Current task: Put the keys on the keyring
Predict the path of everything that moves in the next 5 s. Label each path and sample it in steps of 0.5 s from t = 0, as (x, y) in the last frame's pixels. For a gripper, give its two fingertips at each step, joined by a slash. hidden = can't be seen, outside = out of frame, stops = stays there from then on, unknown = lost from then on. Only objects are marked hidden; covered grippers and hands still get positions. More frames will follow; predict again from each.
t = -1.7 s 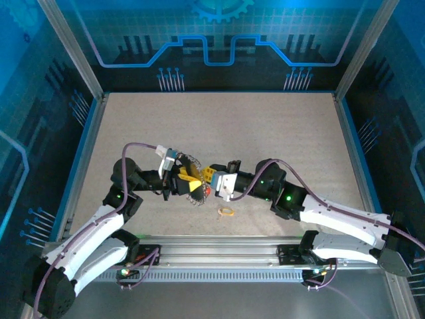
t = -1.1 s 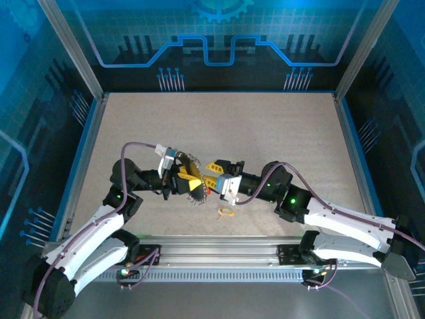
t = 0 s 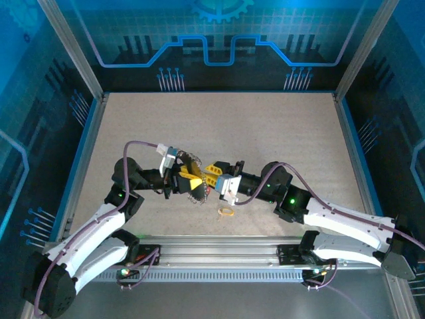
robot's right gripper: (204, 173)/(206, 168) (205, 170)/(207, 165) (205, 169)/(206, 164) (206, 165)/(206, 164) (207, 160)/(207, 160) (208, 156)/(208, 155) (224, 156)/(227, 149) (214, 169)/(215, 159) (208, 175)/(208, 169) (207, 173)/(207, 170) (207, 174)/(207, 174)

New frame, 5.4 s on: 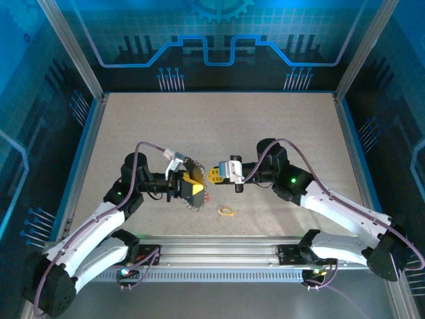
metal disc with keyrings: (193, 183) (194, 184) (196, 185) (197, 185) (194, 185) (195, 186) (197, 186) (198, 187) (200, 190) (198, 190) (196, 186)
robot's left gripper: (202, 183)/(202, 186) (203, 185)/(203, 187) (204, 185)/(204, 187) (205, 187)/(204, 189) (204, 186)/(204, 190) (202, 186)/(203, 194) (200, 185)/(203, 197) (199, 187)/(204, 197) (203, 188)/(209, 192) (202, 190)/(209, 189) (201, 190)/(212, 187)

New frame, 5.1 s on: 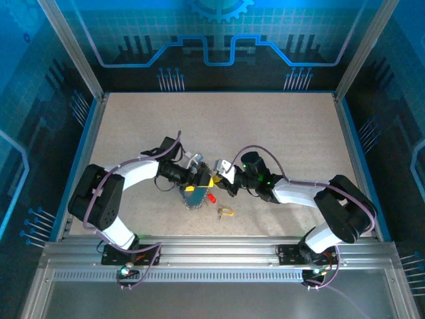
robot's left gripper: (200, 188)/(212, 185) (202, 184)/(209, 183) (203, 184)/(211, 185) (205, 184)/(215, 185) (205, 184)/(214, 187) (200, 178)/(209, 184) (199, 177)/(203, 184) (205, 174)/(208, 177) (203, 167)/(205, 170) (195, 169)/(199, 175) (191, 160)/(197, 175)

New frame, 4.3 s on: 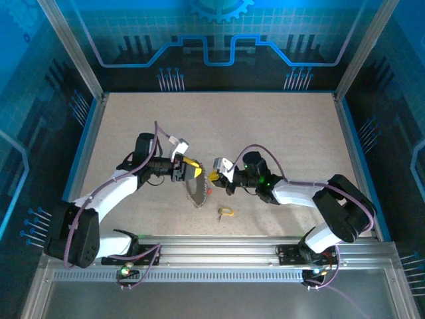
metal disc with keyrings: (196, 184) (195, 186) (195, 188) (197, 191) (202, 180) (201, 173) (201, 172) (201, 179) (201, 186) stops
red-headed key: (208, 190) (207, 192) (207, 195) (204, 198) (210, 186) (211, 178) (212, 179) (211, 189) (208, 196) (212, 195) (214, 194)
robot's left gripper: (198, 167)/(201, 171) (192, 164)/(197, 175) (192, 154)/(199, 175) (194, 147)/(201, 170) (180, 141)/(194, 157) (174, 150)/(185, 160) (196, 171)/(198, 180) (198, 172)/(200, 179) (199, 176)/(200, 178) (198, 179)/(199, 184) (199, 180)/(200, 183)
robot's right gripper: (209, 177)/(209, 177) (207, 176)/(207, 175) (206, 179)/(206, 178) (205, 179)/(205, 179) (206, 175)/(206, 175) (205, 165)/(205, 164) (206, 166)/(206, 166) (203, 173)/(203, 172) (202, 178)/(202, 177) stops

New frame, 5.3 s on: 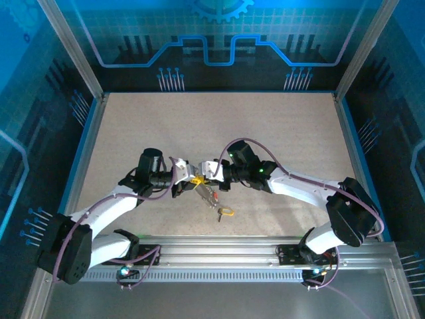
metal disc with keyrings: (204, 187) (205, 190) (207, 194) (208, 197) (205, 196) (202, 196) (201, 194) (209, 187) (212, 186) (214, 188) (217, 189)
red-headed key: (214, 194) (211, 198) (215, 203) (216, 203) (212, 203) (208, 202) (206, 201) (211, 199) (216, 198) (220, 198) (224, 197)
robot's left gripper: (201, 181)/(201, 181) (203, 185)/(203, 185) (204, 188)/(204, 189) (205, 189)/(205, 189) (204, 189)/(204, 189) (203, 186)/(203, 187) (204, 185)/(204, 186) (209, 178)/(209, 179) (213, 180)/(213, 180) (217, 180)/(217, 180) (217, 180)/(217, 180)
robot's right gripper: (201, 180)/(201, 179) (215, 180)/(214, 171) (212, 186)/(210, 175) (210, 188)/(209, 185) (211, 186)/(211, 186) (210, 184)/(210, 179) (221, 186)/(222, 175) (215, 188)/(215, 180) (218, 186)/(218, 179) (218, 181)/(219, 177) (222, 182)/(222, 177)

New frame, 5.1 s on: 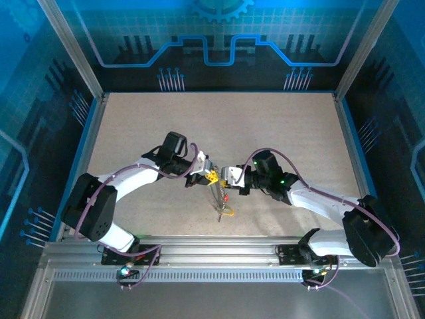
metal disc with keyrings: (217, 189) (217, 189) (218, 188) (218, 187) (218, 186) (217, 184) (217, 184) (215, 183) stops
red-headed key: (225, 197) (225, 197) (224, 196) (224, 195) (220, 194) (216, 194) (217, 193) (214, 192) (208, 192) stops
robot's left gripper: (217, 180)/(217, 180) (217, 179)/(217, 180) (217, 178)/(217, 179) (216, 177)/(216, 177) (215, 177)/(215, 177) (215, 175)/(215, 176) (211, 176)/(210, 180) (213, 171)/(213, 176) (213, 168)/(213, 174) (214, 171)/(214, 174) (215, 171)/(214, 174)

